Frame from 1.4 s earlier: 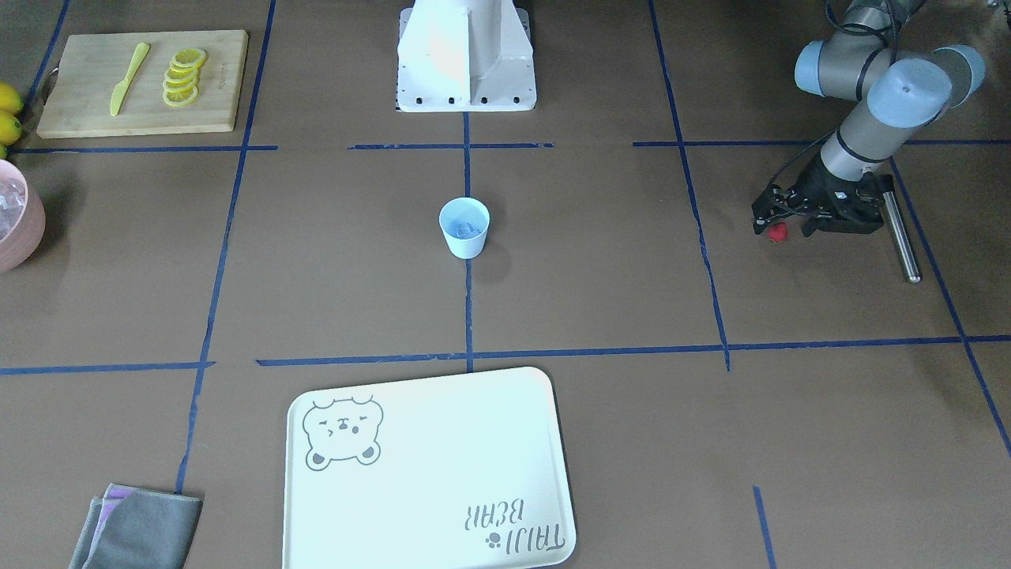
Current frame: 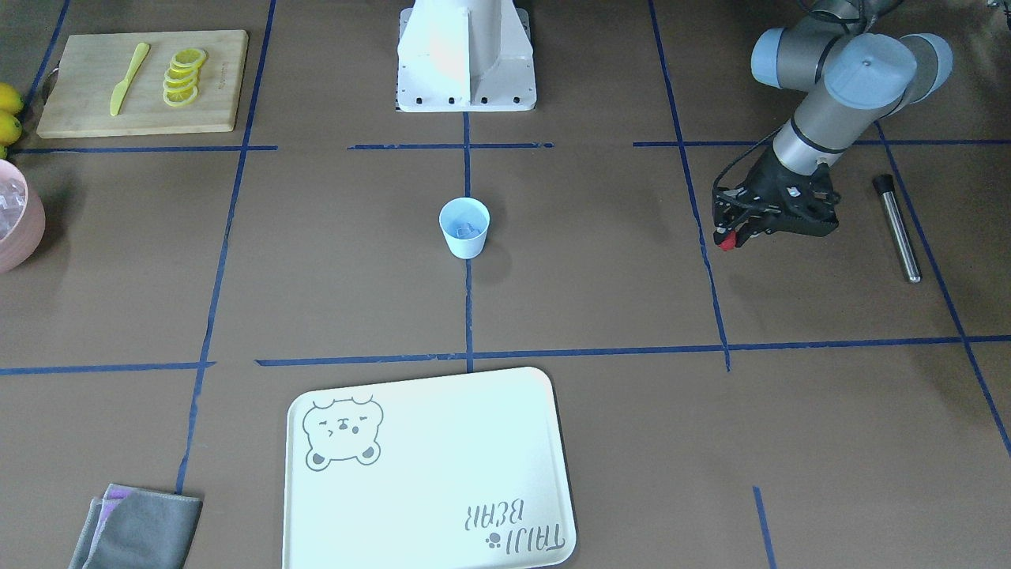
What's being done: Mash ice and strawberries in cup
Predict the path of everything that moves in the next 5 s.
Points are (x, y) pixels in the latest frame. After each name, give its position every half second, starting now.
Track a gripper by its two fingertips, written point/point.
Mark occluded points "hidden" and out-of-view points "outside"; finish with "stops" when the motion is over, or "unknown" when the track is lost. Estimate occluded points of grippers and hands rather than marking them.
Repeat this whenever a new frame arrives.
red strawberry: (728, 240) (656, 242) (562, 226) (485, 214) (474, 223) (463, 233) stops
robot's left gripper: (734, 243)/(717, 241) (662, 245)/(643, 244) (551, 223)/(532, 223) (492, 208)/(474, 209) (472, 210)/(454, 212) (475, 210)/(445, 213) (510, 203)/(453, 207) (668, 209)/(608, 206) (869, 218)/(804, 208) (960, 232)/(900, 223) (966, 254)/(912, 247)

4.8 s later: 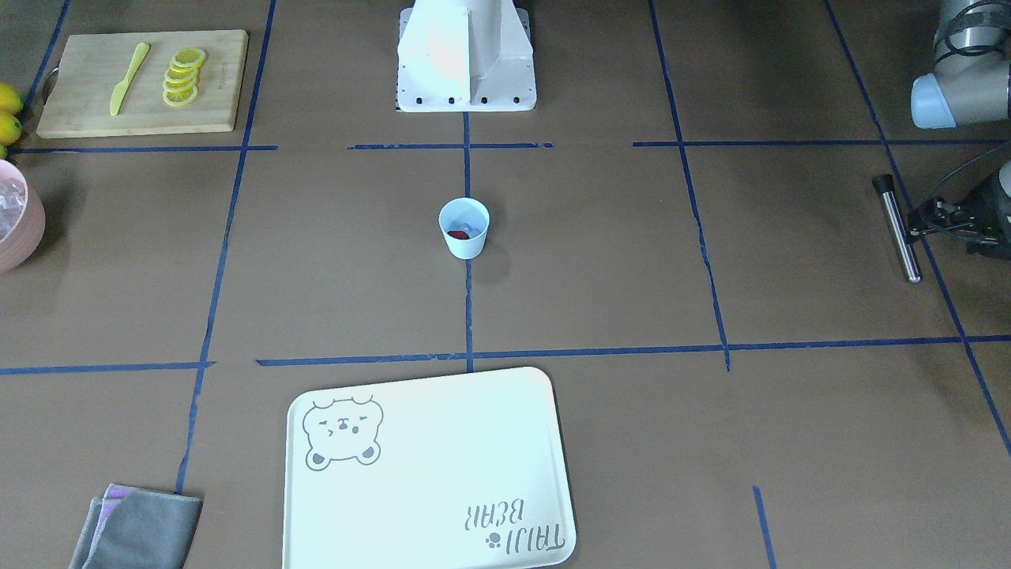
steel muddler with black tip: (897, 229) (897, 229) (897, 229) (897, 229) (897, 229) (897, 229) (889, 232) (881, 235) (856, 236) (778, 232) (664, 212)
robot's left gripper: (967, 251)/(911, 243) (963, 254)/(914, 252) (955, 255)/(912, 255) (940, 252)/(899, 250) (928, 251)/(887, 248) (922, 251)/(886, 248) (918, 252)/(888, 250) (905, 256)/(890, 254) (871, 267)/(855, 260) (804, 260)/(788, 245) (628, 212)/(617, 191)

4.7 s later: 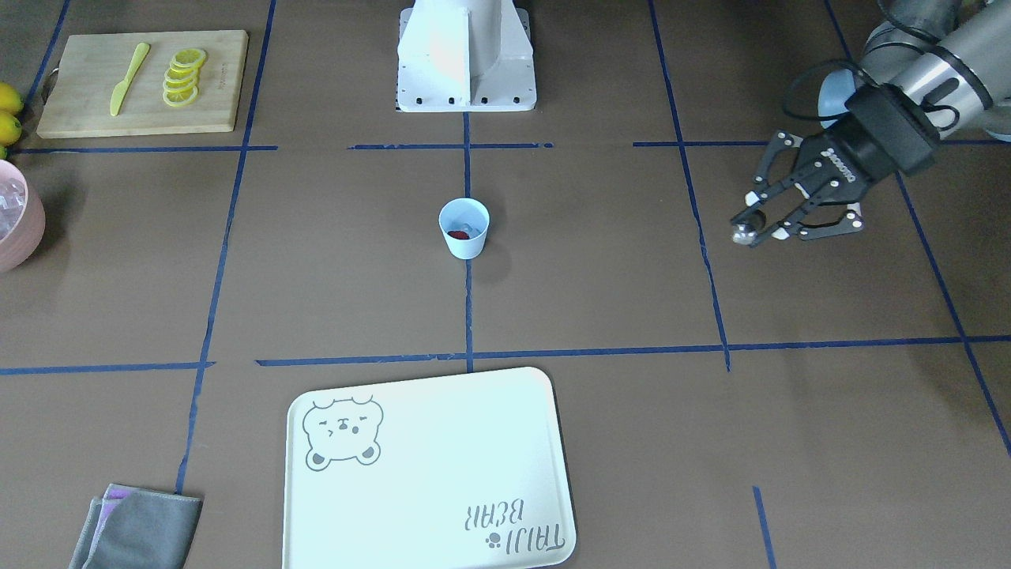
steel muddler with black tip: (746, 231) (606, 199) (466, 167) (446, 167) (459, 177) (468, 185) (471, 192) (469, 190) (464, 184) (462, 176) (482, 157)
robot's left gripper: (748, 247)/(733, 230) (546, 180)/(537, 159) (431, 146)/(424, 127) (440, 179)/(432, 161) (465, 189)/(457, 171) (464, 180)/(456, 163) (466, 187)/(458, 170) (470, 200)/(462, 184) (465, 197)/(457, 181) (457, 177)/(449, 159) (446, 150)/(436, 133)

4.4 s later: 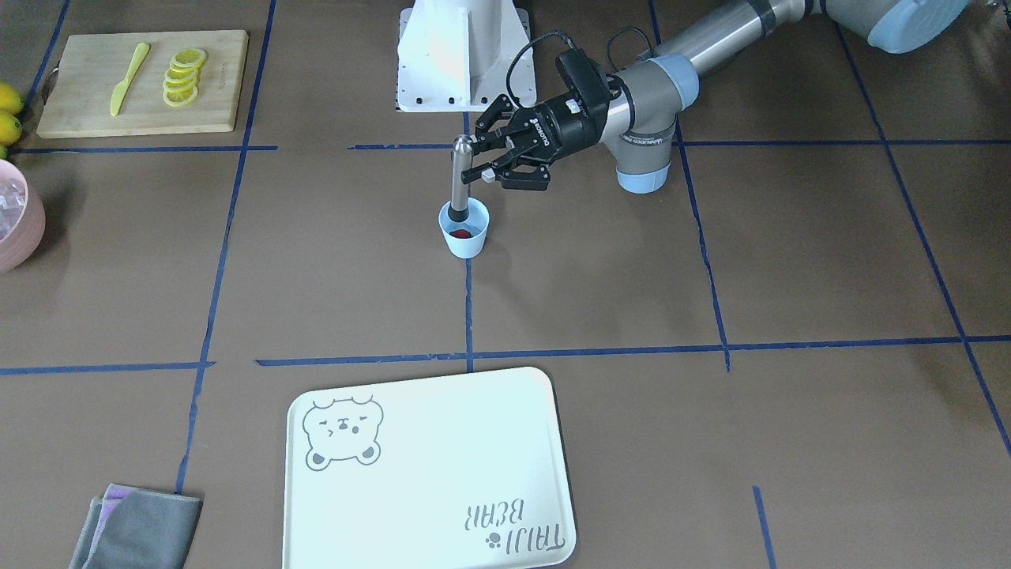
steel muddler with black tip: (460, 179) (480, 159) (500, 140) (542, 129) (661, 147) (780, 164) (880, 180) (901, 188) (921, 195) (920, 205) (909, 215)
robot's left gripper: (459, 180)/(451, 163) (447, 156)/(437, 138) (450, 108)/(438, 91) (532, 155)/(518, 140) (661, 192)/(643, 179) (823, 207)/(801, 199) (922, 184)/(900, 182) (936, 188)/(916, 188) (941, 222)/(923, 223) (945, 244)/(928, 245) (918, 246)/(902, 247)

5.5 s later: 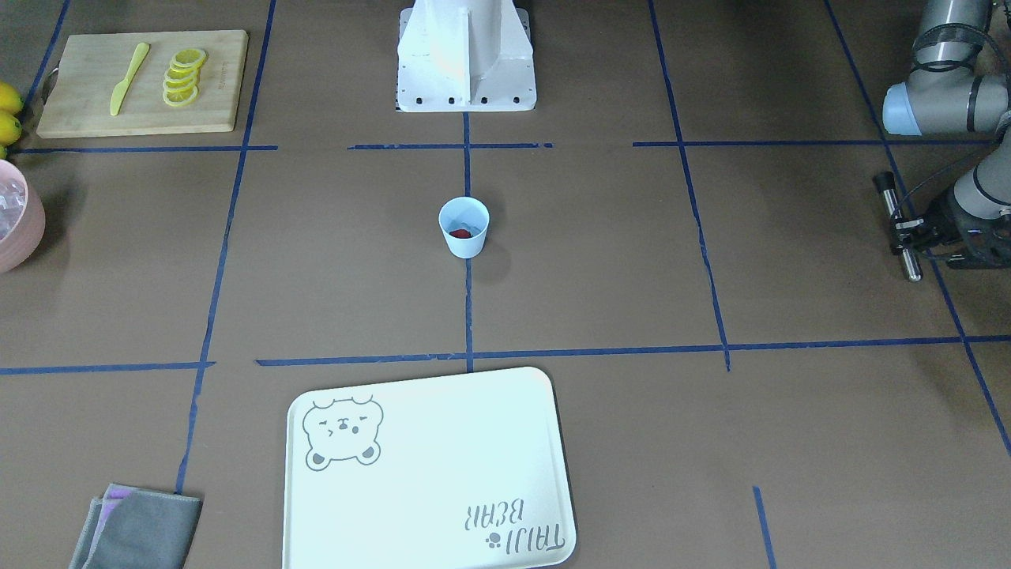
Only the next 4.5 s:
robot's left gripper: (911, 251)/(895, 251) (916, 254)/(888, 254) (926, 252)/(874, 251) (931, 251)/(879, 244) outside/(999, 219) outside stops

